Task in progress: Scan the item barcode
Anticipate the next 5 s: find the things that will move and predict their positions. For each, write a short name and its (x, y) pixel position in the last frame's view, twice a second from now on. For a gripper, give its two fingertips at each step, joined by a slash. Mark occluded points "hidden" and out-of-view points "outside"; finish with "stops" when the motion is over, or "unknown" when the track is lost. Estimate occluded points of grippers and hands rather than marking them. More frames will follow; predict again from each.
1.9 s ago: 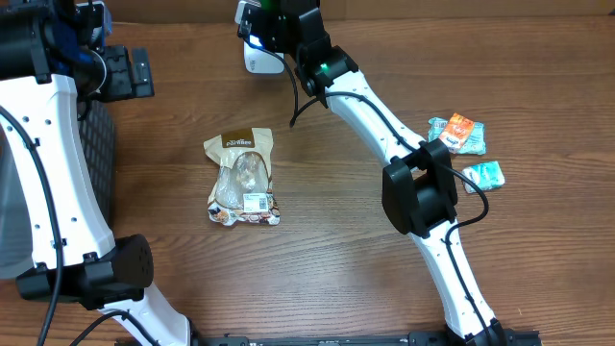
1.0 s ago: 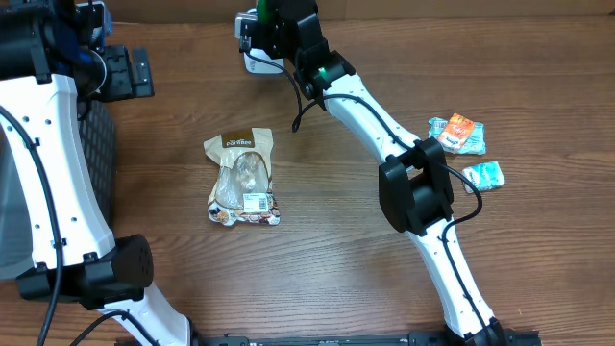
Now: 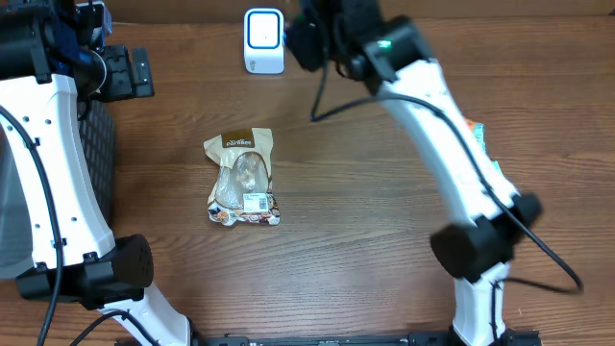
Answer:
jar with green lid: hidden hidden (370, 163) (407, 166) (436, 170) stops
robot's right gripper: (295, 47)/(321, 30) (323, 130)/(349, 121) (379, 144)/(405, 144) (419, 154)/(446, 157) (425, 153)/(461, 158) (397, 116)/(430, 124) (250, 139)/(276, 136) (189, 217)/(217, 205) (252, 212)/(287, 201) (299, 128)/(335, 132) (257, 146)/(290, 149)

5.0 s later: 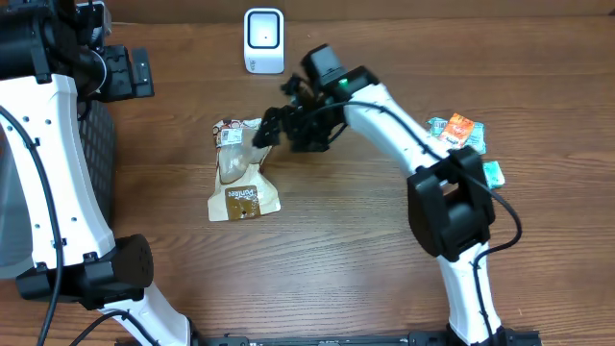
beige snack pouch with clear window: (244, 169) (242, 169) (239, 169) (260, 163) (287, 126) (298, 134) (301, 129) (315, 103) (342, 34) (314, 18) (302, 14)
robot's right gripper: (257, 146)/(290, 149) (237, 170)/(260, 172) (243, 169)/(248, 170) (268, 162)/(268, 162) (292, 129)/(292, 129) (305, 138)/(305, 138) (307, 136)/(307, 136) (320, 100)/(320, 100) (340, 26)/(340, 26) outside (303, 22)/(303, 22)

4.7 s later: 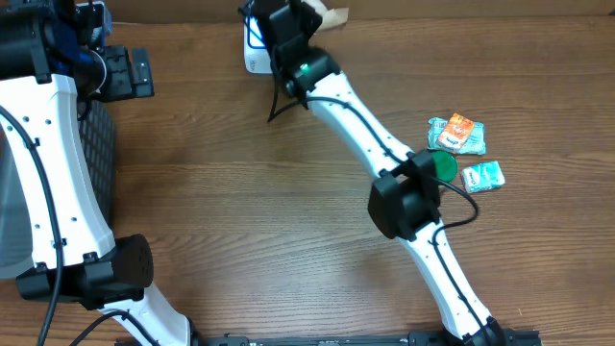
beige snack pouch with clear window: (303, 12) (302, 15) (300, 18) (294, 20) (293, 30) hidden (474, 119) (486, 137) (482, 142) (478, 146) (475, 149)
robot's right gripper: (299, 9)/(299, 9) (302, 20)/(302, 20) (303, 25)/(303, 25) (296, 22)/(296, 21) (300, 30)/(300, 30) (445, 55)/(445, 55) (467, 111)/(467, 111) (484, 123)/(484, 123) (467, 136)/(494, 136) (461, 91)/(504, 92) (457, 88)/(521, 84)

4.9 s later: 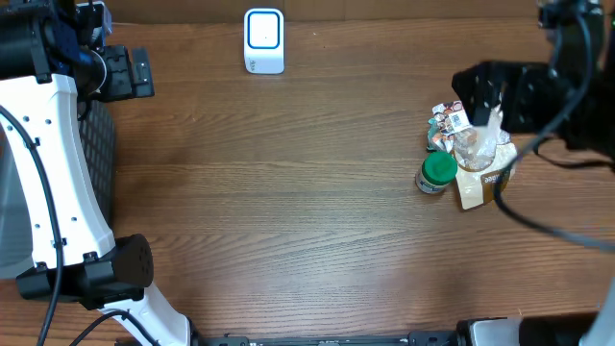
robot's left gripper: (90, 93)/(150, 83) (90, 93)/(150, 83) (90, 93)/(150, 83) (90, 93)/(150, 83) (90, 93)/(150, 83) (90, 93)/(150, 83) (90, 93)/(150, 83) (90, 93)/(150, 83) (90, 93)/(150, 83) (103, 90)/(163, 83) (123, 190)/(185, 188)
robot's right gripper: (458, 86)/(523, 83) (450, 85)/(512, 81) (456, 64)/(521, 59) (446, 95)/(507, 84) (436, 160)/(492, 144) (427, 192)/(479, 176) (418, 203)/(466, 189) stops

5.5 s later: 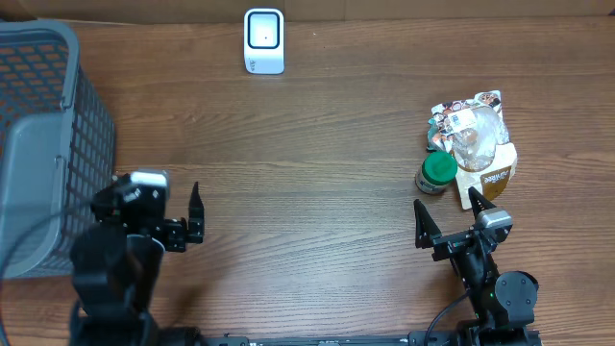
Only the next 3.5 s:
robot's left gripper: (134, 176)/(196, 184) (156, 187)/(212, 196) (166, 197)/(219, 206) stops

